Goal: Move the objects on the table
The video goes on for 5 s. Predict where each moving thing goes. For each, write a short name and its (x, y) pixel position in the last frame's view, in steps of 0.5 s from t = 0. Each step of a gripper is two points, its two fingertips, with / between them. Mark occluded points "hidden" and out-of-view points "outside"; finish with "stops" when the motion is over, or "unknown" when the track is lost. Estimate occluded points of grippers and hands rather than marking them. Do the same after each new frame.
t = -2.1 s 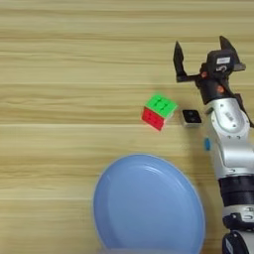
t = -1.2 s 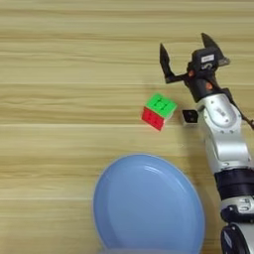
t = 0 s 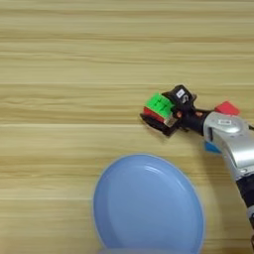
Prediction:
Rubik's cube with green and red faces: (160, 112) (159, 110) (187, 81) (248, 71) (252, 109) (252, 117) (252, 117) (252, 117) hidden hidden hidden
red cube block: (225, 114) (225, 114) (225, 114) (225, 114) (225, 114) (225, 114) (225, 114) (225, 114) (225, 114) (224, 114) (222, 108)
black robot gripper: (140, 114)/(161, 94) (147, 112)/(163, 95) (174, 80)/(191, 65) (233, 71)/(252, 58) (249, 106)/(252, 93) (249, 113)/(252, 98) (236, 87)/(252, 70) (211, 85)/(239, 68) (200, 104)/(228, 87) (206, 115)/(227, 101) (209, 111)/(225, 100)

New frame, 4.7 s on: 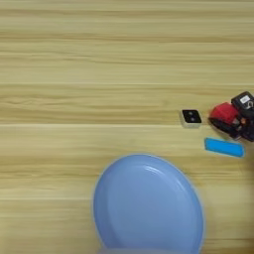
red cube block: (224, 115) (222, 103) (176, 82) (134, 106) (125, 115) (124, 118) (123, 121) stops
black robot gripper: (208, 119)/(226, 106) (209, 106)/(225, 95) (164, 87)/(179, 72) (125, 114)/(136, 96) (116, 119)/(129, 98) (115, 115)/(129, 92) (120, 111)/(136, 86) (154, 104)/(175, 80) (175, 111)/(198, 89) (171, 123)/(192, 103) (174, 125)/(194, 106)

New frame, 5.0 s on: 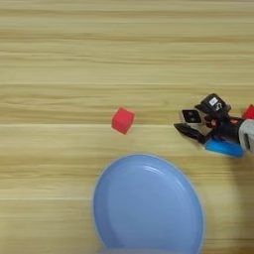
small black and silver camera: (191, 119) (190, 119) (189, 118) (166, 123) (158, 128) stops
long blue block: (224, 147) (224, 147) (224, 147) (224, 147) hidden (224, 147) (224, 147) (224, 147) (223, 148) (223, 148) (211, 133)
black robot gripper: (174, 125)/(194, 106) (175, 123)/(187, 111) (174, 123)/(186, 110) (152, 128)/(164, 113) (142, 132)/(156, 112) (163, 114)/(182, 87) (189, 133)/(203, 103) (215, 163)/(222, 130) (217, 159)/(222, 136) (218, 156)/(221, 142) (206, 139)/(210, 127)

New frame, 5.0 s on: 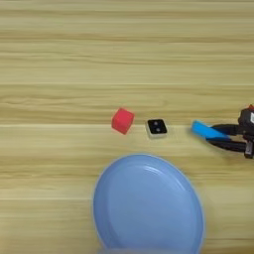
Rubik's cube with green and red faces: (252, 117) (252, 117) (252, 117) (252, 117) (252, 117) (252, 117) (252, 117) (252, 117) (252, 117) (252, 115) (252, 107)
long blue block: (211, 133) (188, 94) (162, 101) (162, 104) stops
black robot gripper: (206, 139)/(210, 127) (183, 100)/(190, 91) (157, 105)/(164, 98) (156, 108)/(164, 99) (183, 106)/(196, 93) (211, 105)/(228, 87) (238, 109)/(252, 88) (249, 124)/(252, 102) (247, 124)/(252, 105) (248, 120)/(252, 105) (243, 111)/(252, 97)

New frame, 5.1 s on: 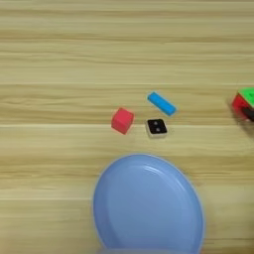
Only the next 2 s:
Rubik's cube with green and red faces: (252, 105) (208, 87) (165, 69) (133, 77) (124, 91)
black robot gripper: (241, 109)/(252, 95) (199, 94)/(215, 78) (157, 79)/(175, 62) (127, 87)/(143, 68) (117, 100)/(133, 81)

